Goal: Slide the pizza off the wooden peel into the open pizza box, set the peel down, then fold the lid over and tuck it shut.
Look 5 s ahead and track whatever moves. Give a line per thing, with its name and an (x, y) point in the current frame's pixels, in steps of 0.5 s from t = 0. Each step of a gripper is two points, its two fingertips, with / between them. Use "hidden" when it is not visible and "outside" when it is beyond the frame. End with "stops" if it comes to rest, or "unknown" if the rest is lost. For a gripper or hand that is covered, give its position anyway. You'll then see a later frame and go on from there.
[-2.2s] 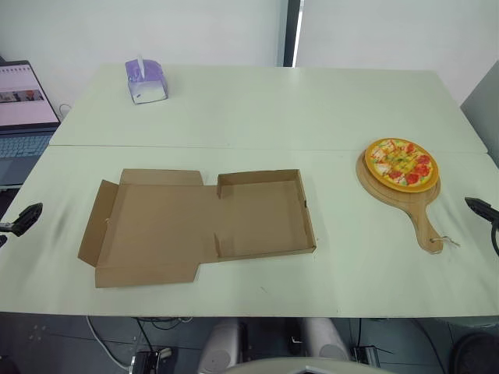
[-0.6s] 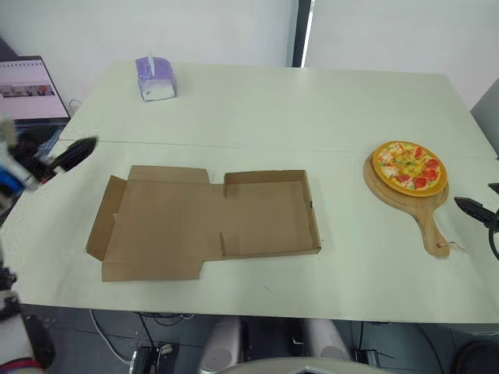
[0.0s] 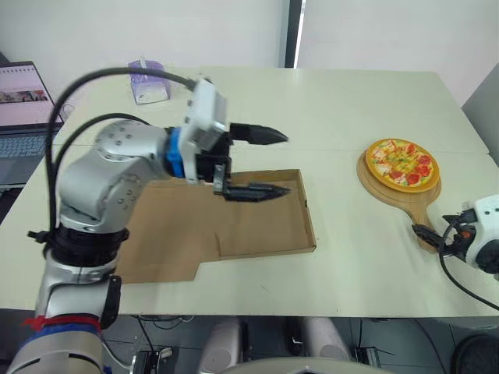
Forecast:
toy pizza: (402, 164) (399, 162) (397, 161) (386, 150) (348, 129) (321, 132) (295, 135) (285, 161) (276, 186) (270, 205) (268, 211)
wooden pizza peel: (402, 185) (400, 183) (398, 182) (388, 172) (357, 151) (333, 151) (308, 150) (305, 148) (303, 146) (299, 146) (297, 145)
left gripper: (288, 139)/(291, 190) (298, 141)/(302, 194) (307, 142)/(313, 197) (292, 136)/(298, 188) (258, 129)/(265, 175) (238, 131)/(246, 176) (218, 134)/(228, 178) stops
right gripper: (412, 226)/(442, 217) (409, 218)/(433, 212) (407, 210)/(423, 207) (400, 202)/(417, 197) (383, 183)/(398, 172) (361, 182)/(375, 169) (340, 180)/(351, 165) (338, 179)/(348, 164) (336, 178)/(346, 163) (333, 178)/(343, 163) (332, 176)/(342, 161)

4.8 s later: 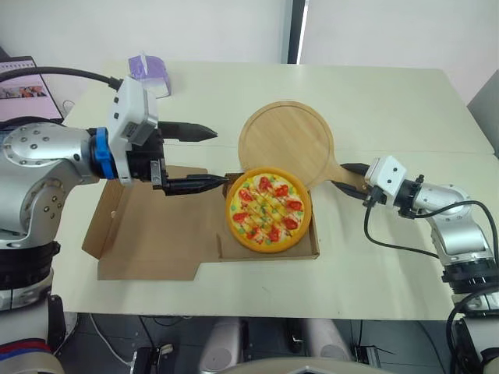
wooden pizza peel: (296, 149) (299, 140) (340, 116) (405, 170) (408, 203) (403, 206) stops
left gripper: (218, 136)/(228, 179) (218, 134)/(228, 179) (233, 128)/(243, 175) (277, 124)/(287, 173) (296, 135)/(302, 185) (272, 135)/(284, 180) (220, 184)/(242, 206) (173, 228)/(189, 245) (128, 269)/(133, 284) (132, 265)/(133, 282) (140, 258)/(141, 274)
right gripper: (331, 181)/(340, 165) (334, 170)/(344, 154) (367, 152)/(381, 138) (423, 202)/(440, 195) (423, 235)/(444, 230) (414, 191)/(448, 177) (339, 159)/(363, 130) (288, 175)/(301, 138) (247, 202)/(250, 157) (239, 210)/(241, 164) (241, 212)/(243, 166)

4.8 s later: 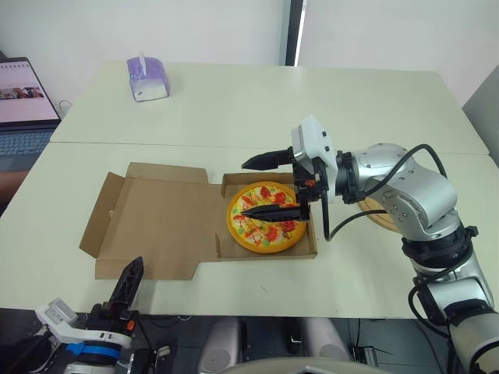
toy pizza: (267, 217) (267, 217) (267, 217) (267, 217) (267, 217) (267, 217) (269, 216) (269, 214) (267, 211) (270, 210) (275, 210)
cardboard pizza box: (198, 219) (198, 219) (198, 219) (198, 218) (197, 219) (197, 218) (197, 214) (196, 205) (198, 195) (216, 186) (249, 175)
left gripper: (141, 256)/(141, 274) (139, 261)/(140, 274) (137, 265)/(140, 273) (106, 265)/(108, 273) (114, 261)/(115, 271) (117, 259)/(119, 268) (119, 252)/(121, 259) (117, 233)/(118, 239) (116, 213)/(117, 218) (138, 187)/(138, 192) (187, 147)/(186, 151)
right gripper: (240, 213)/(242, 167) (242, 211)/(244, 165) (245, 209)/(247, 164) (245, 206)/(247, 161) (245, 206)/(247, 161) (246, 206)/(249, 161) (252, 201)/(255, 157) (281, 172)/(284, 149) (309, 157)/(310, 154) (313, 181)/(313, 178) (320, 198)/(320, 194)

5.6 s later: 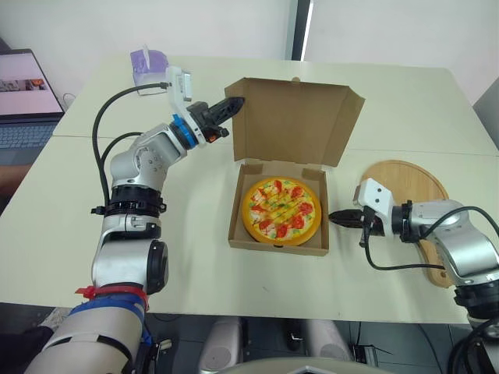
cardboard pizza box: (288, 162) (290, 155) (290, 153) (289, 154) (287, 156) (285, 158) (284, 156) (282, 156) (279, 160) (277, 168) (277, 178)
left gripper: (245, 98)/(243, 101) (245, 89)/(244, 91) (246, 85)/(245, 88) (247, 88)/(241, 90) (247, 94)/(235, 92) (248, 100)/(229, 95) (244, 93)/(234, 91) (240, 92)/(234, 92) (236, 100)/(230, 100) (232, 113)/(227, 114) (228, 135)/(224, 137)
right gripper: (328, 217)/(329, 214) (344, 153)/(367, 138) (340, 114)/(373, 97) (336, 105)/(364, 93) (341, 104)/(361, 97) (345, 103)/(358, 100) (344, 100)/(355, 98) (340, 100)/(351, 98) (333, 105)/(342, 103) (330, 114)/(338, 112) (328, 131)/(336, 129)

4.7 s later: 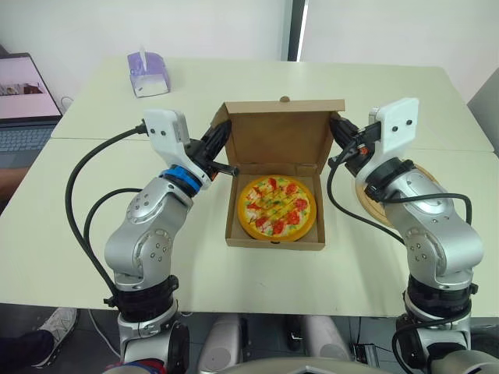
cardboard pizza box: (277, 171) (277, 183) (277, 194) (279, 196) (282, 192) (284, 188) (284, 185) (284, 184) (281, 190) (278, 196) (279, 206)
left gripper: (231, 120)/(226, 122) (228, 144)/(224, 145) (228, 160)/(224, 161) (233, 161)/(228, 162) (241, 150)/(235, 150) (252, 140)/(244, 139) (250, 136)/(243, 136) (249, 137)/(242, 138) (243, 154)/(237, 154) (235, 164)/(228, 163) (233, 194)/(225, 189)
right gripper: (329, 118)/(337, 117) (328, 140)/(336, 137) (329, 161)/(338, 154) (330, 166)/(340, 159) (332, 158)/(342, 153) (332, 150)/(340, 148) (330, 147)/(337, 145) (326, 137)/(333, 134) (321, 142)/(329, 139) (317, 159)/(326, 154) (323, 192)/(334, 183)

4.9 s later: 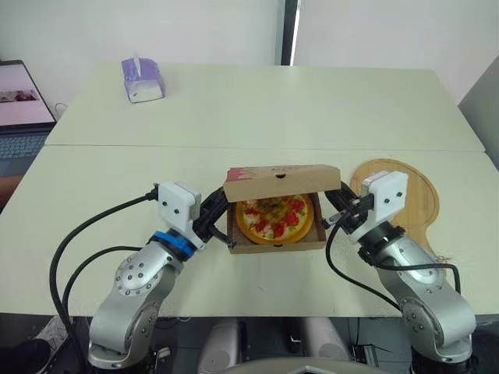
left gripper: (232, 191)/(225, 187) (236, 205)/(226, 195) (249, 214)/(217, 192) (227, 201)/(199, 180) (197, 181)/(179, 167) (202, 168)/(193, 159) (236, 177)/(232, 172) (250, 182)/(249, 180) (251, 187)/(249, 185) (251, 190)/(249, 188) (251, 192)/(249, 190)
right gripper: (324, 189)/(334, 181) (319, 205)/(333, 192) (322, 214)/(347, 192) (320, 207)/(343, 174) (316, 195)/(333, 152) (307, 202)/(318, 154) (297, 219)/(304, 172) (292, 224)/(298, 180) (291, 225)/(297, 182) (301, 221)/(308, 185) (319, 214)/(325, 186)

